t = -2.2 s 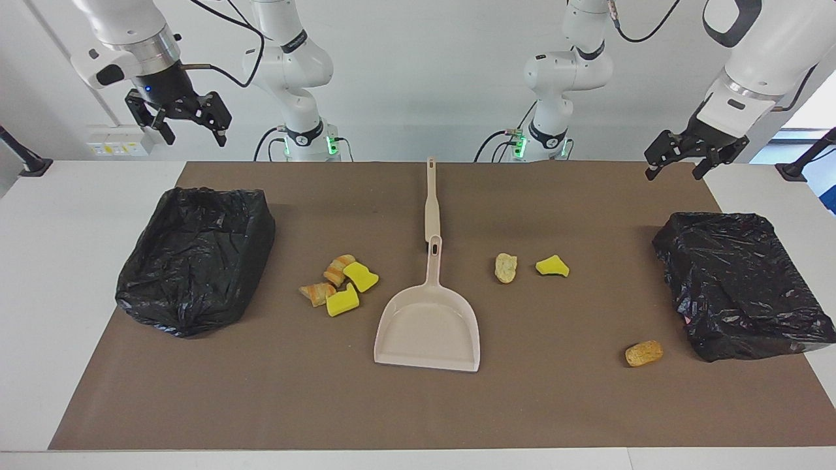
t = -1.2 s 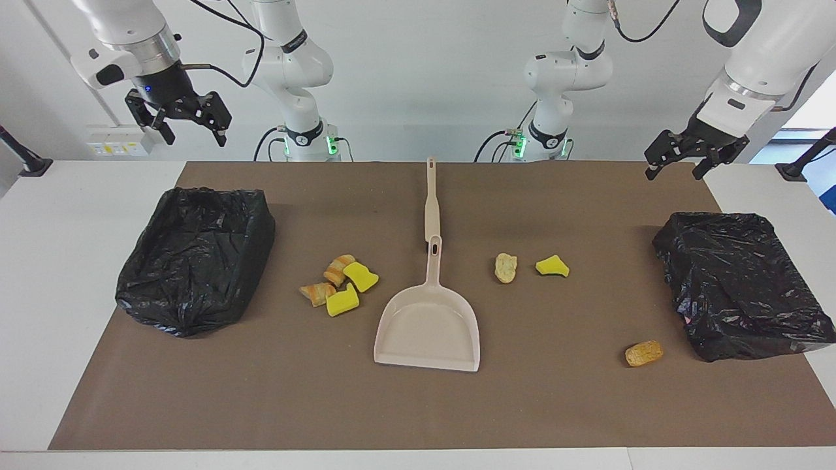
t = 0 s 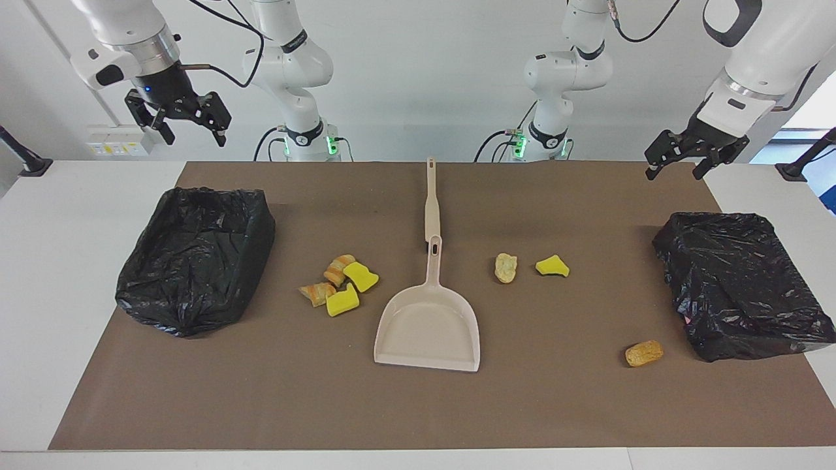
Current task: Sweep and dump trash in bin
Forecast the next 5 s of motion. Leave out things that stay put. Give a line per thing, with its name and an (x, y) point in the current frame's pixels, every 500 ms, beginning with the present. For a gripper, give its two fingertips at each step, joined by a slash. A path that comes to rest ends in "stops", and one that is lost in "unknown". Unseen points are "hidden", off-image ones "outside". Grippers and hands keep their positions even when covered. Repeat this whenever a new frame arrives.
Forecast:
beige hand brush: (432, 205) (432, 205) (432, 205) (432, 205) (432, 205) (432, 205) (432, 205) (432, 205) (432, 205) (435, 205) (461, 206)
robot's left gripper: (652, 176)/(696, 175) (652, 176)/(696, 175) (651, 176)/(695, 175) (612, 179)/(656, 182) (541, 199)/(581, 206) (490, 201)/(525, 211) (438, 189)/(469, 198) (417, 185)/(446, 193) (428, 190)/(440, 192) (440, 184)/(448, 185) (465, 181)/(474, 181)
robot's right gripper: (174, 142)/(221, 144) (173, 142)/(221, 143) (173, 143)/(220, 143) (174, 146)/(223, 145) (190, 173)/(238, 170) (252, 234)/(295, 232) (316, 259)/(356, 260) (364, 250)/(401, 255) (399, 261)/(435, 266) (409, 262)/(445, 264) (414, 265)/(451, 266)

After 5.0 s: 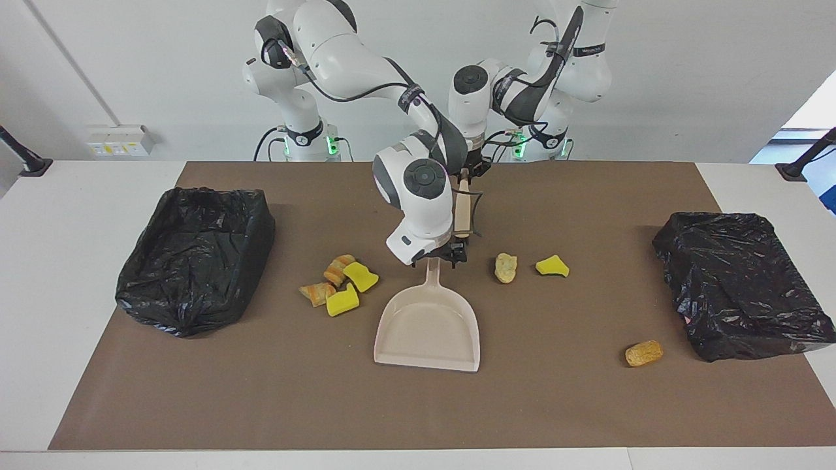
beige dustpan: (428, 320) (428, 320) (428, 320) (439, 319) (447, 321) (439, 311) (427, 288) (429, 268) (436, 256) stops
beige hand brush: (462, 206) (500, 213) (549, 235) (598, 269) (666, 313) (684, 330) (647, 326) (574, 290) (544, 268) (561, 266) (567, 270)
yellow sponge piece: (553, 266) (553, 266) (553, 266) (553, 266) (553, 266) (553, 266) (553, 266) (553, 266) (532, 258) stops
brown bread roll: (643, 352) (643, 352) (643, 352) (643, 352) (643, 352) (642, 352) (620, 342) (550, 307) (518, 288) stops
robot's left gripper: (466, 181)/(475, 181) (496, 189)/(505, 189) (544, 210)/(554, 210) (605, 250)/(616, 251) (673, 288)/(686, 289) (680, 308)/(693, 309) (632, 290)/(642, 293) (578, 255)/(587, 258) (546, 234)/(555, 238) (559, 237)/(569, 238) (547, 242)/(556, 244)
robot's right gripper: (414, 265)/(451, 266) (418, 265)/(449, 267) (427, 266)/(442, 267) (433, 265)/(445, 263) (415, 269)/(426, 264) (371, 264)/(381, 256) (369, 254)/(376, 245) (377, 240)/(383, 231) (386, 235)/(391, 226) (386, 235)/(391, 226) (382, 228)/(386, 219)

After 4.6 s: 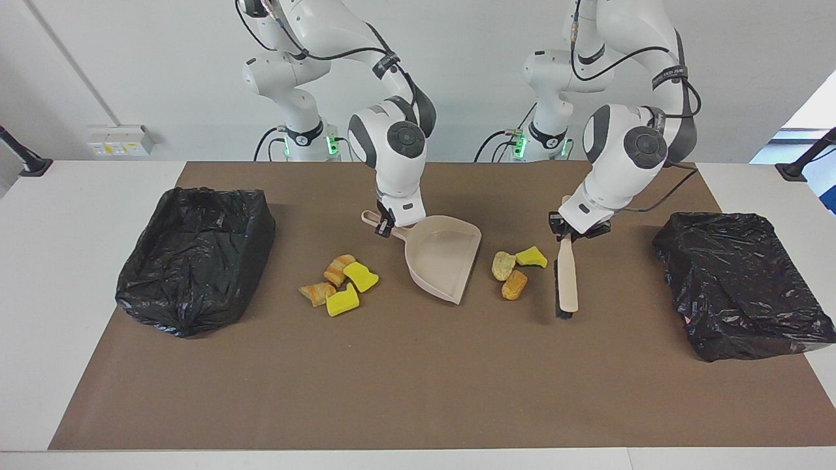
beige dustpan: (436, 255) (432, 251) (434, 244) (434, 244) (433, 243) stops
beige hand brush: (566, 266) (567, 270) (506, 260) (467, 237) (473, 230) (502, 233) (503, 234) (478, 233) (477, 234) (515, 234) (529, 230)
small croissant: (503, 265) (503, 265) (485, 260) (447, 244) (431, 238) stops
yellow sponge piece: (530, 257) (530, 257) (497, 236) (489, 234) (486, 234) (493, 235) (490, 233) (476, 228) stops
brown bread roll: (513, 285) (513, 285) (486, 283) (439, 261) (419, 250) stops
robot's left gripper: (560, 242)/(570, 243) (540, 241)/(550, 243) (489, 224)/(498, 227) (454, 203)/(463, 207) (480, 201)/(489, 204) (501, 209)/(509, 209) (492, 208)/(501, 209) (458, 204)/(466, 206) (462, 212)/(471, 213) (504, 211)/(512, 210) (514, 207)/(522, 206)

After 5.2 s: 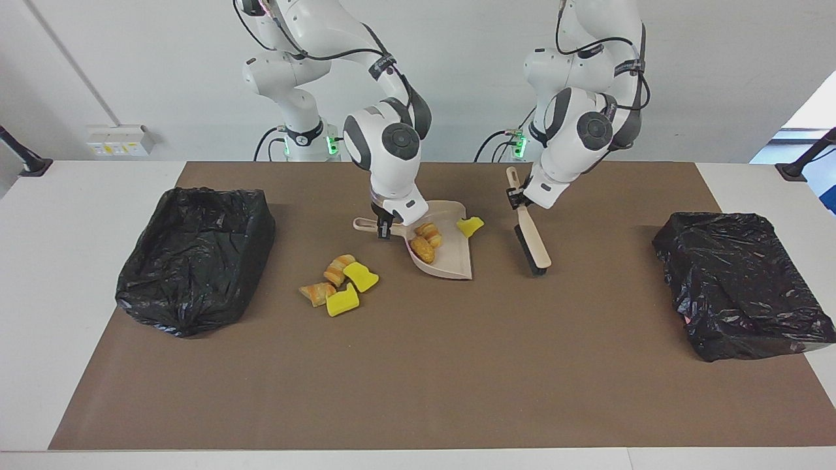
beige dustpan: (431, 238) (431, 238) (431, 238) (431, 238) (417, 241) (384, 242) (341, 240) (250, 235) (158, 226) (129, 228) (123, 233)
beige hand brush: (529, 228) (499, 224) (464, 219) (487, 228) (506, 232) (497, 227) (476, 216) (465, 208) stops
small croissant: (428, 234) (428, 234) (427, 234) (427, 234) (415, 237) (382, 237) (342, 235) (255, 229) (166, 220) (141, 221) (151, 228)
yellow sponge piece: (470, 226) (467, 226) (446, 222) (449, 217) (441, 218) (414, 221) (377, 220) (294, 219) (206, 217) (176, 220) (179, 229)
brown bread roll: (422, 249) (422, 249) (422, 249) (422, 249) (407, 252) (368, 252) (322, 249) (227, 240) (133, 225) (111, 226) (128, 238)
robot's left gripper: (514, 207)/(522, 206) (483, 199)/(491, 199) (454, 196)/(462, 197) (483, 210)/(491, 210) (495, 211)/(503, 210) (487, 205)/(496, 204) (455, 188)/(463, 187) (449, 185)/(457, 184) (447, 191)/(467, 189) (464, 197)/(496, 194) (513, 197)/(550, 195)
robot's right gripper: (382, 236)/(383, 226) (382, 236)/(383, 226) (382, 236)/(383, 226) (382, 236)/(382, 226) (372, 239)/(374, 229) (329, 229)/(334, 219) (262, 216)/(270, 206) (182, 199)/(194, 190) (109, 180)/(123, 173) (73, 178)/(88, 172) (55, 183)/(70, 176)

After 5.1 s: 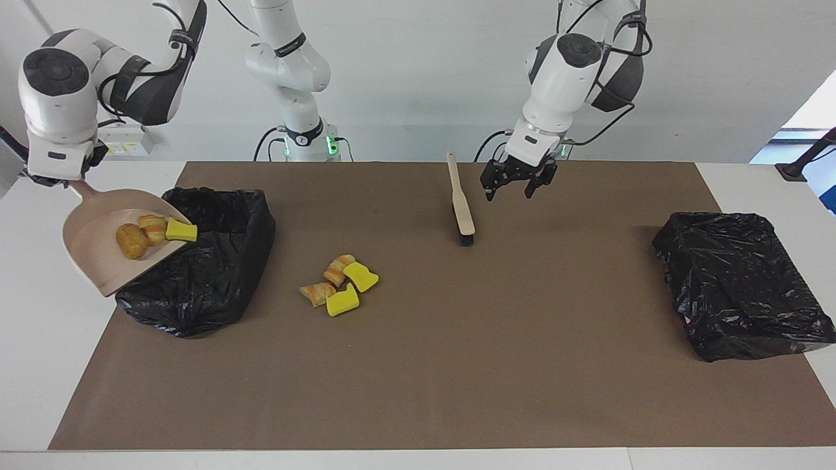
beige dustpan: (121, 234) (97, 230) (93, 238) (89, 238) (105, 233) (154, 234) (236, 250) (323, 271) (385, 295) (439, 314) (465, 320)
small croissant: (153, 230) (146, 231) (146, 238) (151, 265) (149, 285) stops
yellow sponge piece: (180, 231) (176, 241) (178, 249) (182, 254) (180, 251) (180, 251) hidden (180, 251) stops
brown bread roll: (132, 240) (179, 279) (179, 279) (179, 279) (179, 279) (179, 279) hidden (179, 279) stops
robot's left gripper: (522, 198)/(560, 196) (587, 203)/(627, 202) (628, 189)/(672, 191) (625, 174)/(668, 177) stops
robot's right gripper: (52, 182)/(67, 175) (33, 177)/(49, 170) (24, 184)/(39, 177) (15, 182)/(31, 175) (26, 173)/(43, 166) (85, 180)/(101, 173) (200, 195)/(215, 189) (311, 216)/(325, 213) (388, 238)/(401, 236) (438, 262)/(451, 261) (455, 264)/(467, 264)

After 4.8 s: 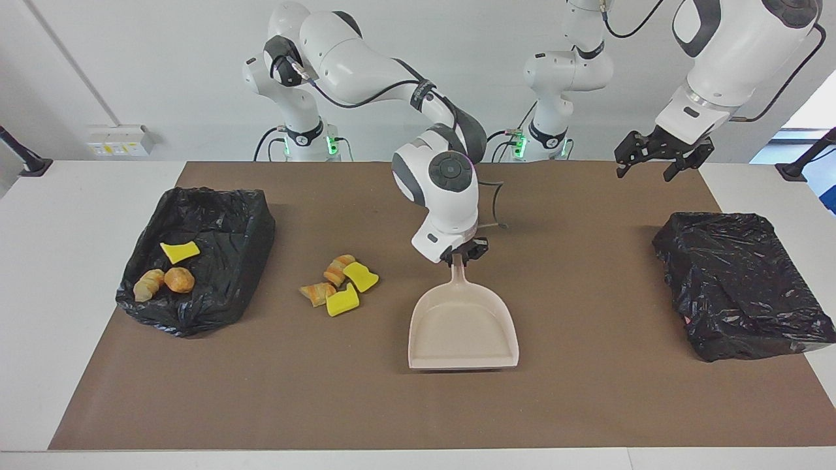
beige dustpan: (462, 320) (468, 320) (470, 321) (470, 321) (470, 321) (470, 321) (470, 321) (470, 321) (471, 323) (479, 325) (497, 327)
robot's left gripper: (622, 174)/(666, 177) (622, 174)/(666, 177) (622, 177)/(665, 180) (606, 201)/(650, 203) (568, 231)/(609, 234) (509, 260)/(548, 265) (466, 257)/(503, 261) (449, 261)/(484, 264) (456, 265)/(476, 266) (471, 266)/(483, 266) (513, 264)/(526, 266)
robot's right gripper: (451, 264)/(464, 264) (457, 267)/(469, 266) (457, 268)/(471, 267) (443, 249)/(479, 243) (425, 208)/(462, 202) (422, 168)/(455, 160) (433, 167)/(463, 157) (437, 169)/(466, 160) (436, 173)/(464, 165) (447, 173)/(456, 170) (451, 172)/(454, 171)

